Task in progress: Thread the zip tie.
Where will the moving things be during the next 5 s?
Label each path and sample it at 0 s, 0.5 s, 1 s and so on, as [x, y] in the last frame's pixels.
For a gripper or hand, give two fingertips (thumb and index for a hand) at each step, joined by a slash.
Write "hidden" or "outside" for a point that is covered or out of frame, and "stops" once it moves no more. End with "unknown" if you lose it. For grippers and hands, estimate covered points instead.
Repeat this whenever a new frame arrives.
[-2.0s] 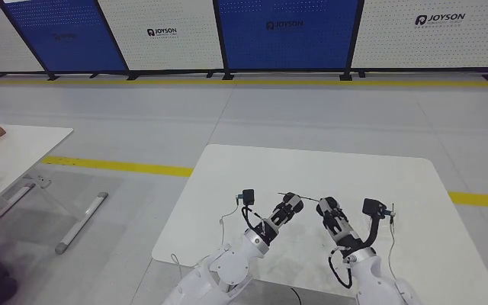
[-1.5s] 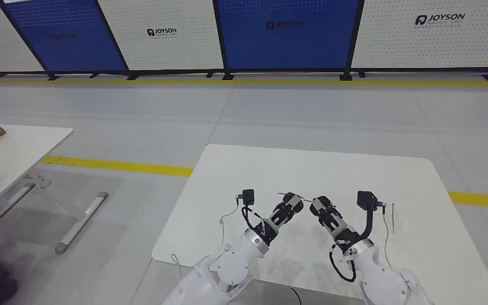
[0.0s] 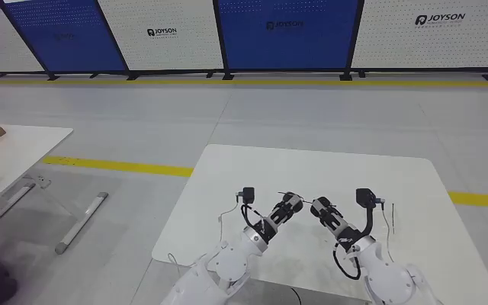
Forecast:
robot's right gripper: [312, 201]/[313, 201] [314, 201]/[314, 201] [313, 202]/[314, 202] [314, 202]/[314, 202] [312, 203]/[312, 203] [311, 203]/[311, 203] [306, 201]/[319, 208] [308, 200]/[326, 209] [315, 202]/[315, 202] stops

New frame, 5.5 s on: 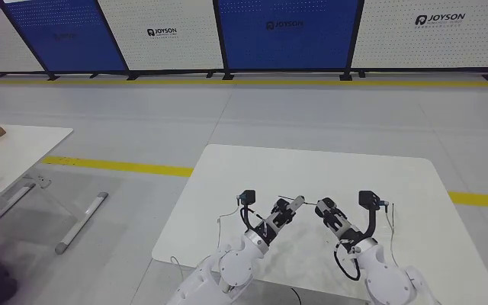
black zip tie: [304, 202] [302, 198] [300, 193] [298, 189] [299, 190] [300, 191] [303, 193] [306, 195] [308, 197] stops
robot's left gripper: [287, 202]/[304, 197] [299, 197]/[300, 196] [300, 196]/[300, 196] [292, 186]/[292, 186] [294, 186]/[294, 186] [295, 188]/[295, 188] [296, 189]/[296, 189] [301, 191]/[301, 191] [302, 194]/[303, 194] stops
robot's right gripper: [317, 202]/[317, 202] [318, 201]/[318, 201] [316, 201]/[319, 202] [317, 200]/[342, 210] [321, 199]/[352, 206] [312, 203]/[347, 203] [305, 205]/[336, 203] [305, 204]/[326, 202] [304, 203]/[321, 200] [306, 202]/[315, 201] [310, 203]/[310, 203]

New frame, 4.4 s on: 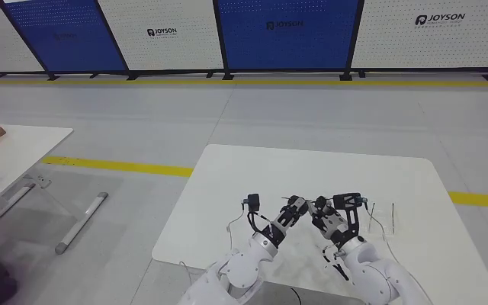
robot's right gripper: [304, 203]/[317, 201] [310, 203]/[310, 202] [306, 204]/[314, 203] [306, 202]/[314, 201] [309, 202]/[310, 202] [309, 203]/[309, 203] [309, 204]/[309, 204] [307, 204]/[311, 203] [305, 203]/[313, 202] [308, 201]/[309, 201] [306, 204]/[306, 203]

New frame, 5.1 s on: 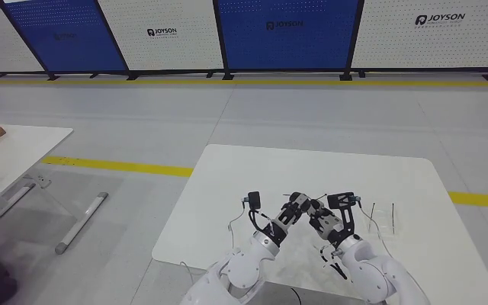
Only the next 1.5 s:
black zip tie: [306, 197] [303, 197] [297, 194] [290, 189]
robot's left gripper: [306, 192]/[306, 192] [308, 191]/[309, 191] [308, 191]/[308, 191] [287, 181]/[287, 181]
robot's right gripper: [306, 204]/[307, 204] [307, 206]/[307, 206] [307, 207]/[307, 207] [352, 183]/[366, 195]

